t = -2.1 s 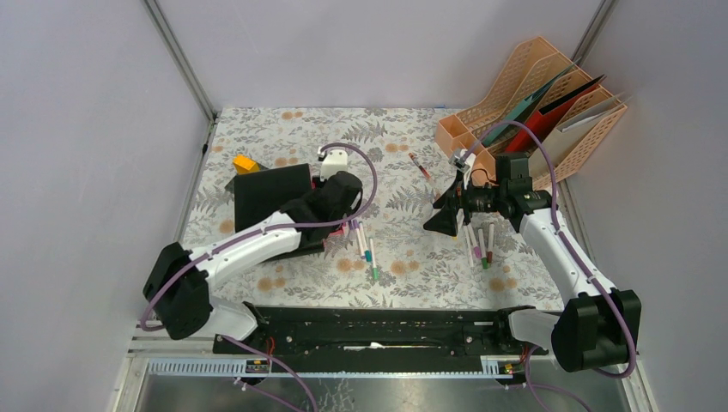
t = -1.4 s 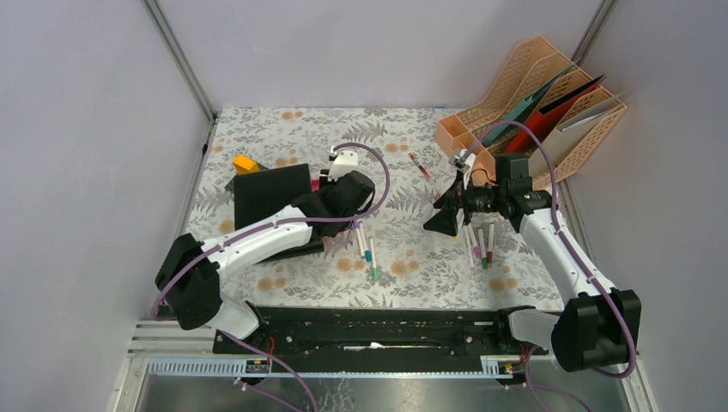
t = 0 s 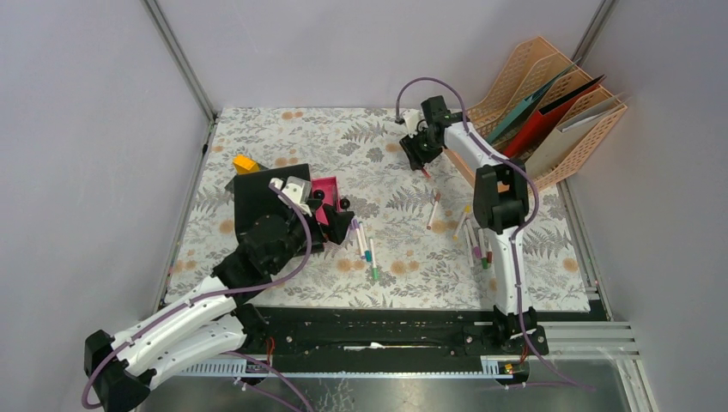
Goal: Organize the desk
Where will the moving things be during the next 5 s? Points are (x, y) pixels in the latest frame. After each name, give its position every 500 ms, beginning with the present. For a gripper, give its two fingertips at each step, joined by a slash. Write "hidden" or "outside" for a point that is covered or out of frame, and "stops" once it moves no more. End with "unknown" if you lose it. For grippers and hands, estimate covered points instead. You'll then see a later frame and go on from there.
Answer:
orange-red pen: (421, 167) (421, 167) (422, 165) (423, 178) (411, 175) (403, 195) (402, 199) (399, 199) (381, 194) (365, 190) hidden
robot's left gripper: (323, 201)/(353, 211) (323, 203)/(352, 213) (331, 209)/(358, 220) (356, 215)/(376, 225) (368, 210)/(386, 217) (380, 197)/(394, 198) (396, 190)/(404, 189) (403, 190)/(403, 190) (393, 191)/(394, 191) (361, 180)/(363, 180) (334, 192)/(336, 192)
robot's right gripper: (413, 169)/(422, 161) (417, 171)/(423, 167) (422, 169)/(424, 168) (423, 181)/(424, 179) (409, 176)/(411, 175) (404, 200)/(405, 199) (400, 200)/(401, 199) (400, 201)/(401, 200) (401, 209)/(406, 200) (404, 213)/(411, 199) (405, 215)/(412, 201)

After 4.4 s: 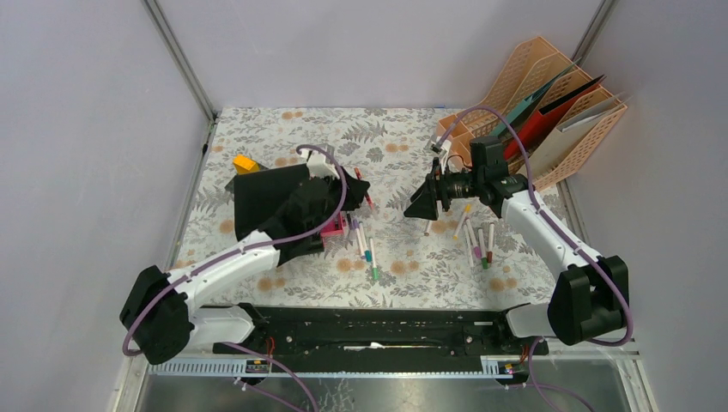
pink drawer with black knob: (326, 205) (324, 206) (313, 208) (311, 208) (313, 207) (318, 206) (322, 206) (327, 205) stops
orange-red pen: (365, 190) hidden hidden hidden hidden hidden hidden hidden (341, 201) stops
robot's left gripper: (366, 183)/(367, 183) (336, 190)/(338, 190) (331, 189)/(333, 189) (324, 184)/(326, 184) (324, 189)/(326, 189) (325, 192)/(327, 192) (338, 194)/(340, 194) (352, 202)/(354, 202) (340, 188)/(342, 189) (331, 188)/(339, 189) (326, 174)/(356, 177)

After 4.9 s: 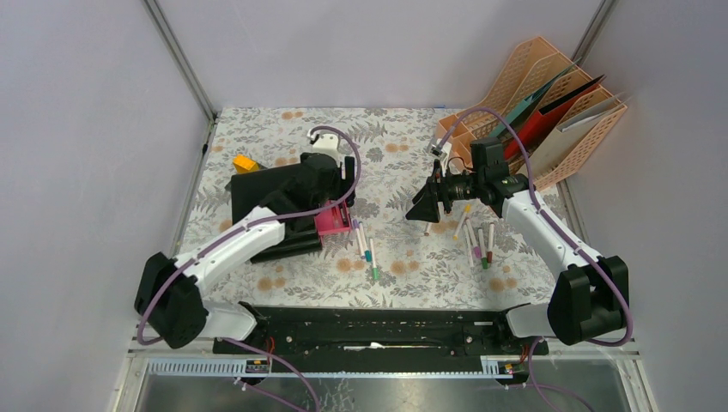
robot's left gripper: (326, 177)/(353, 179) (322, 181)/(352, 186) (312, 192)/(341, 202) (298, 192)/(327, 200) (292, 189)/(318, 193) (287, 186)/(313, 190) stops
robot's right gripper: (406, 215)/(412, 201) (407, 215)/(414, 200) (411, 209)/(422, 193) (420, 210)/(433, 194) (412, 208)/(425, 200) (365, 199)/(375, 196) (349, 202)/(358, 202) (346, 205)/(354, 205) (342, 208)/(352, 207) (344, 210)/(350, 208) (350, 209)/(354, 207)

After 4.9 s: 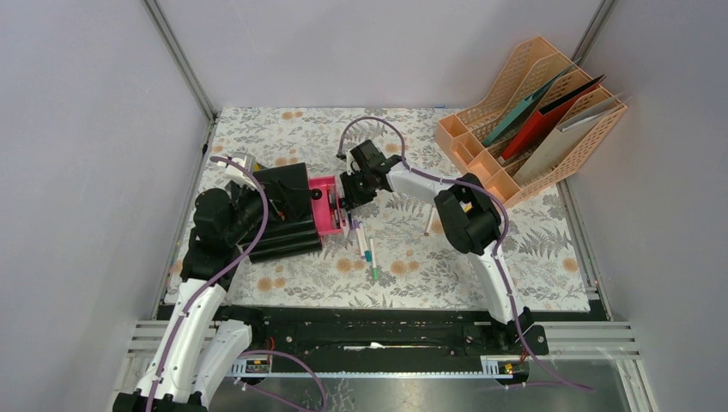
dark purple pen: (350, 214) (363, 209) (376, 205) (385, 203) (383, 208) (362, 204) (340, 201) (329, 206) stops
white marker with purple cap: (359, 239) (367, 239) (374, 240) stops
robot's right gripper: (348, 209)/(352, 207) (363, 203)/(368, 200) (376, 198)/(384, 193) (377, 196)/(378, 196) (381, 200)/(382, 199) (359, 177)/(361, 176) (332, 183)/(333, 184) (323, 185)/(328, 186) (325, 186)/(334, 184) (357, 207)/(367, 197) (356, 226)/(367, 216)

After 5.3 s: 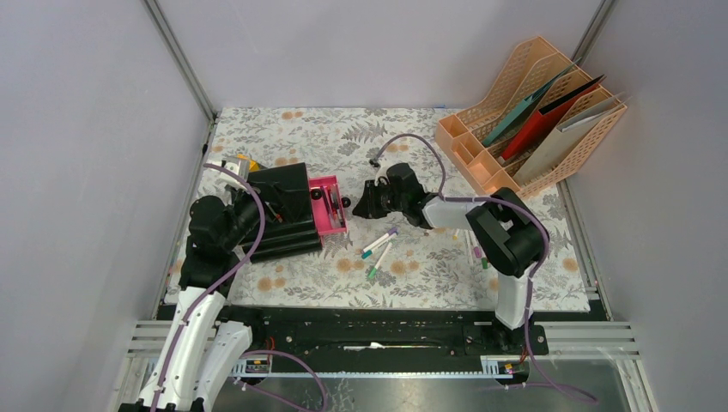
dark red pen: (345, 224) (345, 223) (345, 223) (346, 221) (349, 216) (351, 212) (353, 209) (355, 207) (358, 201) (368, 192) (379, 186)
robot's right gripper: (353, 212)/(355, 211) (342, 222)/(342, 222) (337, 219)/(337, 220) (353, 215)/(354, 215) (352, 205)/(358, 201) (354, 213)/(361, 210) (357, 211)/(363, 208) (351, 213)/(358, 210) (358, 208)/(362, 206) (384, 197)/(389, 194) (389, 194)/(389, 194)

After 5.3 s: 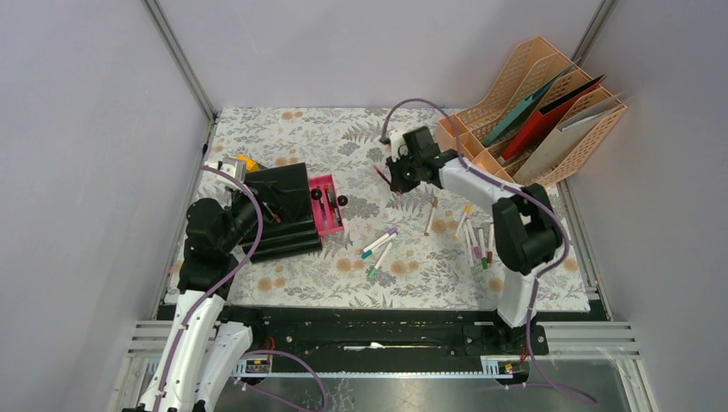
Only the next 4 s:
dark red pen: (387, 181) (350, 180) (340, 190) (332, 199) (329, 205) (330, 209) (330, 209) (330, 209) hidden
robot's left gripper: (279, 182)/(306, 189) (278, 182)/(305, 188) (278, 182)/(305, 188) (277, 182)/(304, 188) (277, 182)/(304, 188) (278, 182)/(304, 188) (291, 185)/(314, 189) (295, 190)/(317, 194) (323, 201)/(345, 206)
robot's right gripper: (393, 188)/(393, 188) (356, 188)/(356, 188) (340, 198)/(340, 198) (335, 202)/(335, 202) (333, 204)/(337, 205) (343, 195)/(349, 190) (396, 205)/(406, 179) (429, 216)/(439, 186) (423, 220)/(433, 193)

